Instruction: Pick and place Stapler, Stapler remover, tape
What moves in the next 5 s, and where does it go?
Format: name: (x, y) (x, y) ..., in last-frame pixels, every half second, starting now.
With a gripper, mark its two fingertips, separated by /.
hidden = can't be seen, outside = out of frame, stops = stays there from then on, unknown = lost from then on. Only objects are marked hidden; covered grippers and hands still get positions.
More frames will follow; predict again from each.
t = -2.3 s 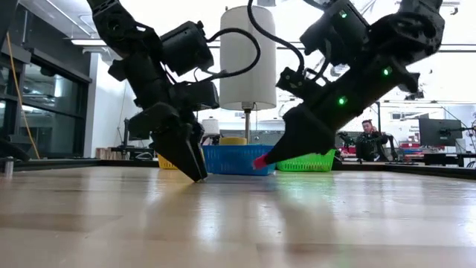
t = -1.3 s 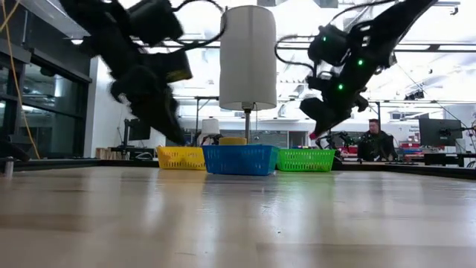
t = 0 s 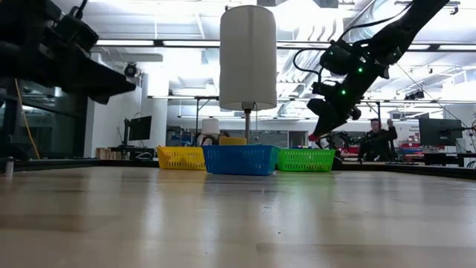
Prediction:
robot's left gripper: (133, 92)/(124, 85) (122, 63)/(111, 54) (118, 70)/(107, 61) stops
robot's right gripper: (315, 135)/(317, 135) (318, 149)/(320, 148) (311, 145)/(315, 145) (315, 135)/(319, 135) (336, 125)/(342, 132) (414, 118)/(418, 130) outside/(475, 122) outside outside outside outside

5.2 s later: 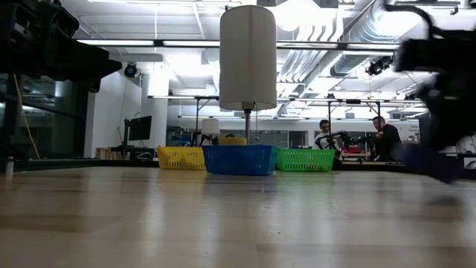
purple tape roll: (430, 162) (361, 150) (292, 137) (263, 134) (260, 138) (260, 140) (261, 140) (263, 141) hidden hidden hidden
robot's right gripper: (426, 162)/(425, 161) (295, 111)/(295, 110) (269, 117)/(269, 115) (262, 124)/(262, 122) (258, 131)/(258, 126) (258, 134)/(258, 124) (260, 134)/(261, 114) (265, 132)/(265, 111) (267, 138)/(268, 118) (274, 142)/(274, 122) (278, 127)/(281, 109)

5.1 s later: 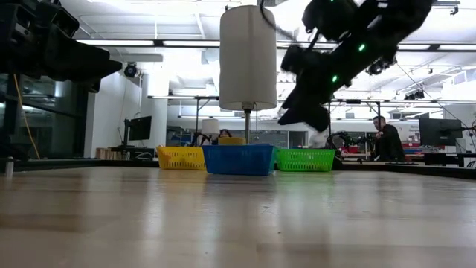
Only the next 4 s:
robot's right gripper: (279, 123)/(282, 108) (305, 109)/(307, 110) (338, 90)/(337, 99) (352, 82)/(346, 92) (368, 81)/(358, 92) (381, 69)/(366, 84) stops

